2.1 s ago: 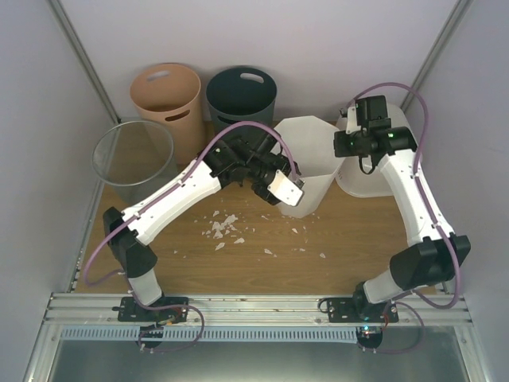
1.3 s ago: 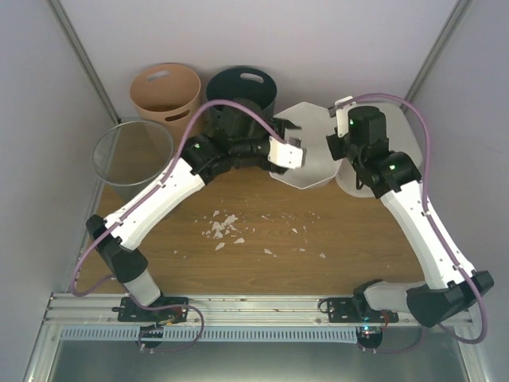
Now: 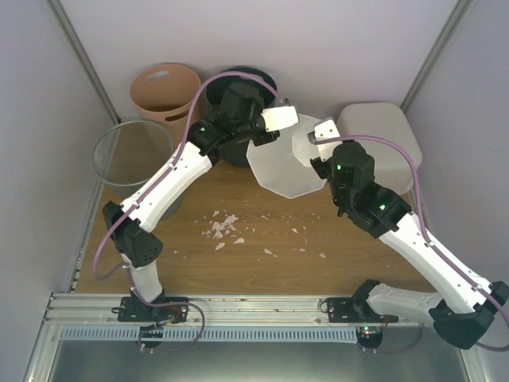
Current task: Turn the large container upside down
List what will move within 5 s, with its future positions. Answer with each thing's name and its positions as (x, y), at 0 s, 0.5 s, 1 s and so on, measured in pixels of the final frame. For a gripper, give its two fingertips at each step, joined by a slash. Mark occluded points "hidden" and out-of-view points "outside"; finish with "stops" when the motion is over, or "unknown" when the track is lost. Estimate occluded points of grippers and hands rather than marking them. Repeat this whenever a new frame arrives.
white faceted bin: (289, 153) (278, 171) (300, 151) (306, 147) (313, 138) (318, 131) (316, 132) (317, 135) (316, 137) (314, 142) (311, 148)
robot's left gripper: (281, 116)/(282, 117) (276, 141)/(276, 141) (294, 143)/(294, 143) (303, 176)/(303, 176) (307, 166)/(307, 166) (313, 148)/(313, 148) (311, 150)/(311, 150) (312, 155)/(312, 155) (310, 161)/(310, 162) (307, 167)/(307, 169) (299, 180)/(298, 182)
robot's right gripper: (329, 134)/(330, 134) (339, 124)/(374, 115) (363, 96)/(406, 93) (353, 84)/(386, 85) (335, 91)/(361, 93) (330, 88)/(354, 90) (330, 77)/(353, 77) (324, 73)/(344, 73) (316, 86)/(335, 82) (305, 94)/(324, 87) (295, 124)/(315, 117)

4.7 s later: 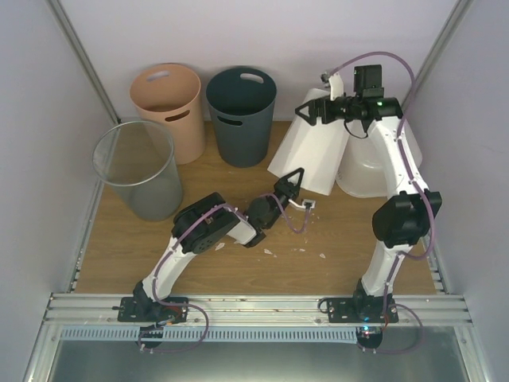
white faceted bin: (313, 145) (310, 150) (306, 156) (306, 158) (309, 156) (304, 146) (297, 136) (298, 132) (301, 125) (303, 120) (305, 118)
robot's left gripper: (303, 170)/(303, 172) (299, 182)/(299, 184) (296, 195)/(295, 198) (292, 205)/(289, 212) (294, 189)/(292, 200) (287, 185)/(285, 198) (280, 198)/(276, 211) (250, 155)/(255, 170) (228, 82)/(242, 105) (231, 81)/(241, 107) (227, 85)/(234, 113)
robot's right gripper: (297, 111)/(316, 104) (300, 119)/(322, 111) (308, 113)/(334, 103) (306, 121)/(330, 113) (295, 166)/(319, 157) (291, 194)/(316, 193) (285, 179)/(309, 180) (265, 176)/(289, 181) (255, 157)/(277, 165) (283, 144)/(305, 156) (293, 145)/(315, 157)

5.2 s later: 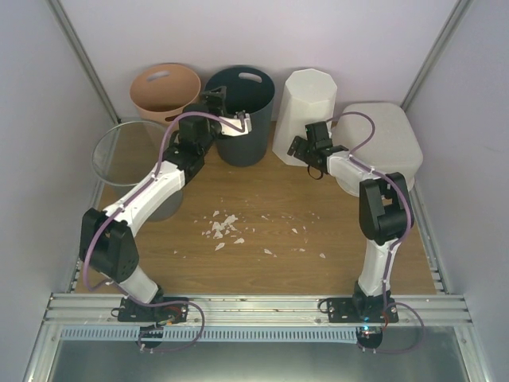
white faceted bin: (305, 117) (305, 117) (305, 117) (305, 117) (305, 117) (305, 117) (305, 117) (304, 117) (294, 109) stops
dark grey plastic bin: (240, 115) (240, 115) (240, 115) (238, 114) (240, 118) (265, 111) (292, 142) (289, 144) (279, 148) (289, 167) (290, 186)
robot's left gripper: (223, 88)/(230, 117) (230, 91)/(233, 119) (230, 92)/(232, 109) (229, 101)/(229, 105) (229, 98)/(231, 103) (231, 80)/(235, 86) (251, 117)/(254, 121) (266, 131)/(267, 132) (268, 143)/(268, 143) (269, 156)/(269, 156) (270, 177)/(270, 177)
robot's right gripper: (293, 146)/(316, 158) (292, 148)/(315, 159) (292, 150)/(314, 161) (294, 138)/(317, 148) (303, 130)/(327, 136) (334, 131)/(362, 138) (352, 147)/(380, 153) (329, 191)/(353, 197) (332, 193)/(359, 201) (333, 194)/(361, 202) (327, 206)/(354, 214)

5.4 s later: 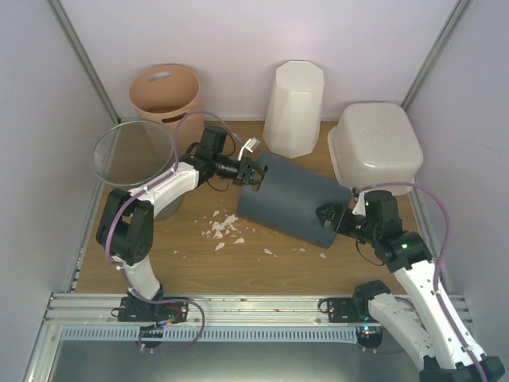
dark grey plastic bin: (291, 199) (296, 190) (303, 189) (329, 202) (383, 224) (388, 217) (385, 216) (396, 216) (414, 213) (422, 212) (422, 212)
robot's left gripper: (271, 180)/(271, 180) (274, 168)/(275, 169) (271, 173)/(277, 175) (278, 181)/(285, 182) (314, 218)/(319, 217) (309, 209)/(316, 211) (278, 125)/(293, 142) (216, 80)/(239, 105) (171, 81)/(192, 107) (168, 101)/(185, 129) (166, 98)/(180, 125)
robot's right gripper: (318, 210)/(342, 219) (321, 199)/(343, 209) (323, 199)/(345, 210) (326, 167)/(345, 174) (313, 170)/(331, 175) (307, 188)/(324, 190) (292, 230)/(311, 232) (316, 216)/(345, 223) (342, 210)/(374, 219) (344, 203)/(376, 212) (343, 202)/(374, 211)

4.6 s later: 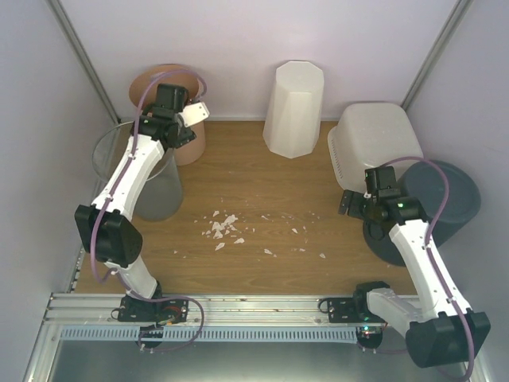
peach plastic bin: (169, 114) (169, 114) (169, 114) (169, 114) (167, 112) (167, 112) (182, 111) (200, 109) (219, 118) (241, 133) (261, 147)
robot's left gripper: (169, 104)/(185, 132) (165, 97)/(180, 124) (159, 93)/(172, 119) (162, 94)/(171, 113) (168, 104)/(171, 111) (166, 102)/(168, 107) (171, 98)/(173, 103) (179, 93)/(183, 98) (192, 97)/(196, 102) (206, 110)/(210, 115) (223, 121)/(226, 126)
robot's right gripper: (344, 203)/(375, 212) (343, 202)/(374, 211) (343, 202)/(374, 210) (342, 202)/(374, 210) (342, 202)/(373, 210) (342, 202)/(373, 210) (339, 192)/(369, 200) (337, 186)/(367, 193) (340, 178)/(371, 185) (344, 178)/(376, 185) (348, 180)/(380, 188)

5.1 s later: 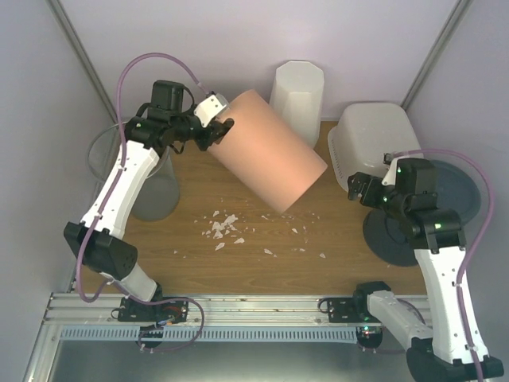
peach plastic bin: (265, 150) (275, 167) (273, 167) (275, 165) (281, 163) (282, 162) (279, 167) (285, 170) (307, 158) (315, 153) (318, 155)
robot's left gripper: (227, 125)/(230, 130) (242, 144)/(244, 147) (254, 151)/(254, 151) (252, 148)/(253, 148) (257, 145)/(257, 145) (255, 143)/(255, 144) (252, 145)/(254, 146) (250, 153)/(258, 159) (262, 181)/(271, 187) (277, 194)/(284, 199) (272, 195)/(280, 202)
robot's right gripper: (350, 179)/(383, 187) (362, 174)/(397, 184) (363, 177)/(398, 187) (331, 201)/(358, 210) (313, 196)/(332, 207) (305, 187)/(321, 197) (300, 186)/(319, 197) (297, 180)/(318, 190) (295, 154)/(315, 161) (288, 154)/(307, 159) (301, 143)/(328, 148)

